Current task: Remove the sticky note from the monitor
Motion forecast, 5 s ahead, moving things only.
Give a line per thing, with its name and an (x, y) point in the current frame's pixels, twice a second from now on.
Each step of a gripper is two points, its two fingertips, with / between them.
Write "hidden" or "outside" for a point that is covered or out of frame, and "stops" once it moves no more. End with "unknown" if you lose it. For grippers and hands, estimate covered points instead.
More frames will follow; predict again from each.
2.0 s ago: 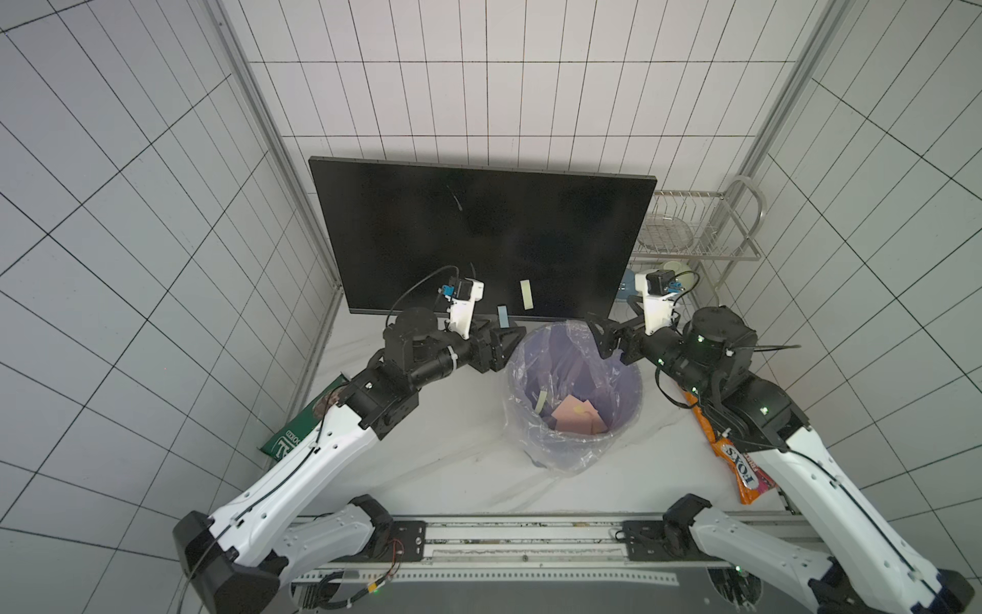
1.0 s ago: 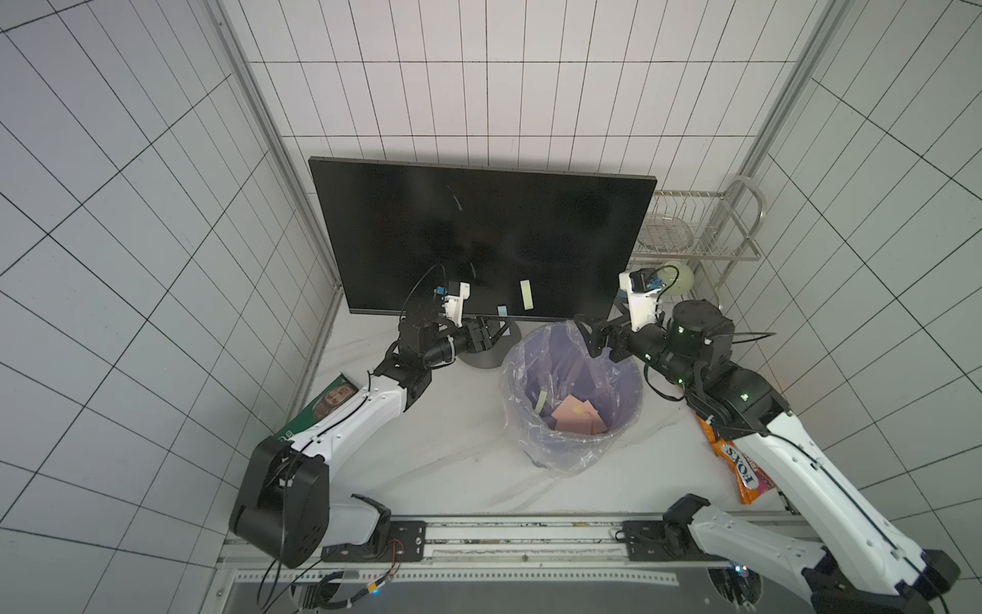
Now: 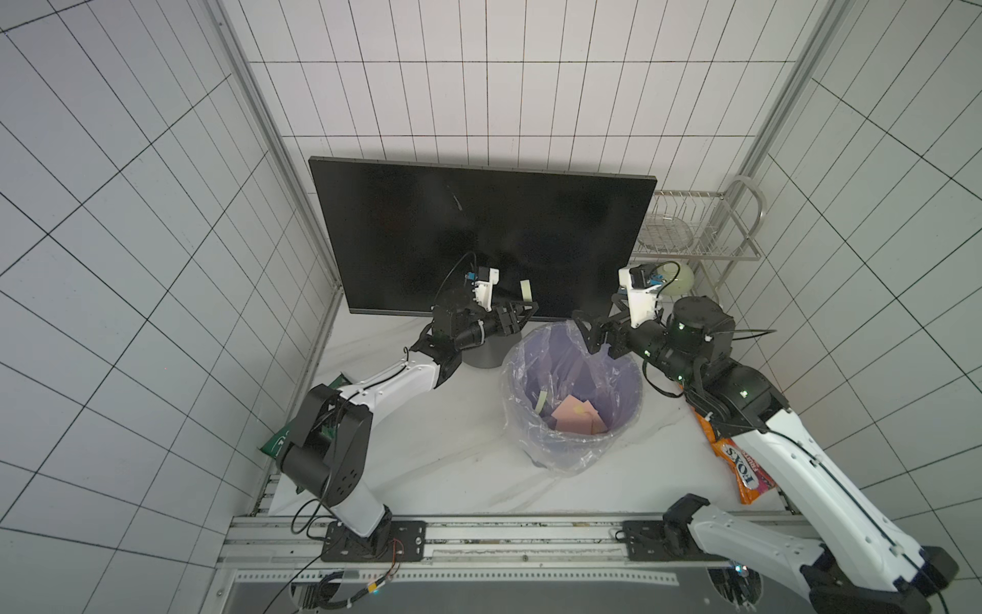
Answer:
yellow sticky note: (526, 295) (539, 315) hidden hidden hidden hidden hidden hidden hidden hidden hidden
blue sticky note: hidden hidden hidden hidden (503, 321) (503, 321) (504, 320) (501, 318) (492, 315) (495, 321) (537, 350)
robot's left gripper: (522, 307)/(537, 306) (531, 302)/(544, 303) (530, 302)/(543, 303) (508, 310)/(523, 310) (488, 325)/(504, 321) (503, 328)/(517, 326) (516, 325)/(524, 325) (516, 323)/(516, 323) (501, 320)/(501, 320) (499, 325)/(500, 325) (545, 350)/(546, 350)

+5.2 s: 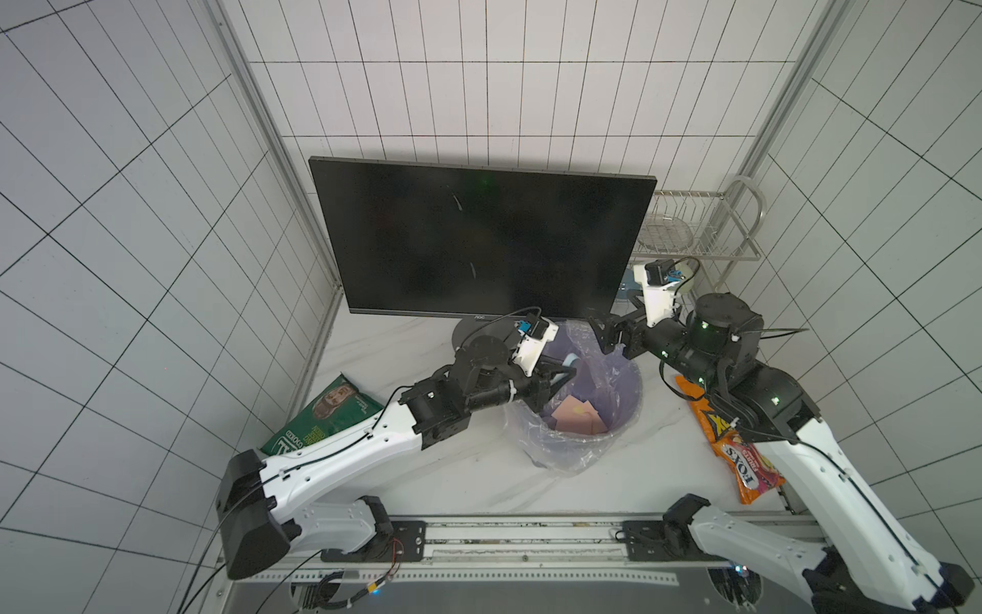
blue sticky note: (565, 367) hidden (551, 407) (552, 407) (570, 410) (584, 410) stops
purple bin with plastic liner: (572, 394) (572, 394) (572, 394) (574, 395) (597, 400) (616, 403) stops
robot's left gripper: (566, 364)/(574, 371) (529, 340)/(554, 357) (461, 345)/(485, 347) (483, 375)/(505, 377) (508, 396)/(531, 401) (519, 388)/(545, 395) (499, 362)/(523, 377) (512, 361)/(526, 385) (521, 347)/(529, 372) (527, 349)/(533, 373) (529, 347)/(534, 367)
robot's right gripper: (586, 311)/(627, 294) (594, 312)/(636, 295) (600, 323)/(644, 306) (604, 323)/(649, 308) (610, 322)/(655, 309) (619, 321)/(665, 309) (624, 326)/(670, 315) (630, 328)/(677, 317) (630, 332)/(676, 322) stops

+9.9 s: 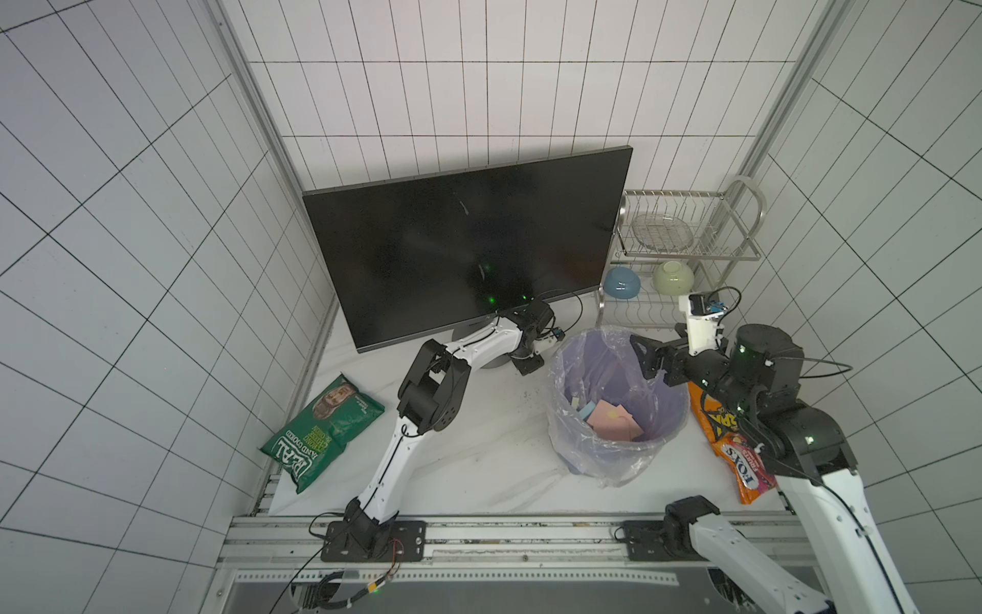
robot's left gripper: (528, 365)/(528, 366) (518, 346)/(518, 347) (527, 322)/(528, 322) (592, 354)/(608, 383) (593, 340)/(616, 389) (601, 353)/(616, 403) (604, 348)/(619, 399) (596, 335)/(615, 387) (476, 304)/(515, 335) (433, 351)/(473, 361) (398, 366)/(437, 363)
robot's right gripper: (632, 338)/(676, 327) (632, 338)/(676, 327) (639, 336)/(686, 327) (664, 324)/(716, 323) (689, 310)/(740, 318) (645, 318)/(682, 315) (614, 346)/(648, 336) (627, 351)/(669, 343) (696, 314)/(742, 326) (693, 341)/(729, 361) (677, 353)/(711, 370)

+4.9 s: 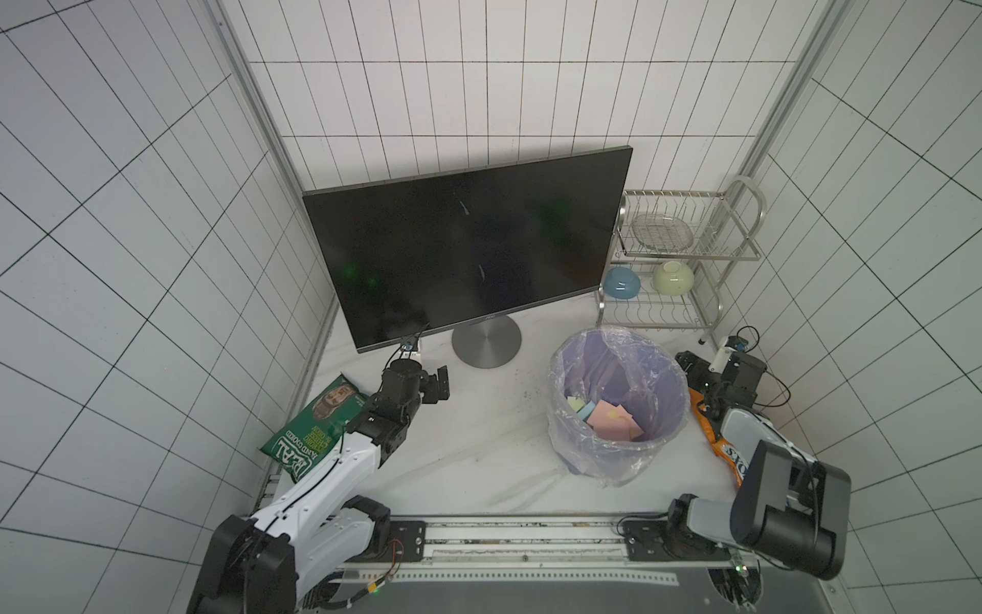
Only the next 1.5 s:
robot's left gripper: (406, 369)/(445, 369) (375, 368)/(414, 362) (374, 366)/(411, 359) (368, 363)/(405, 353)

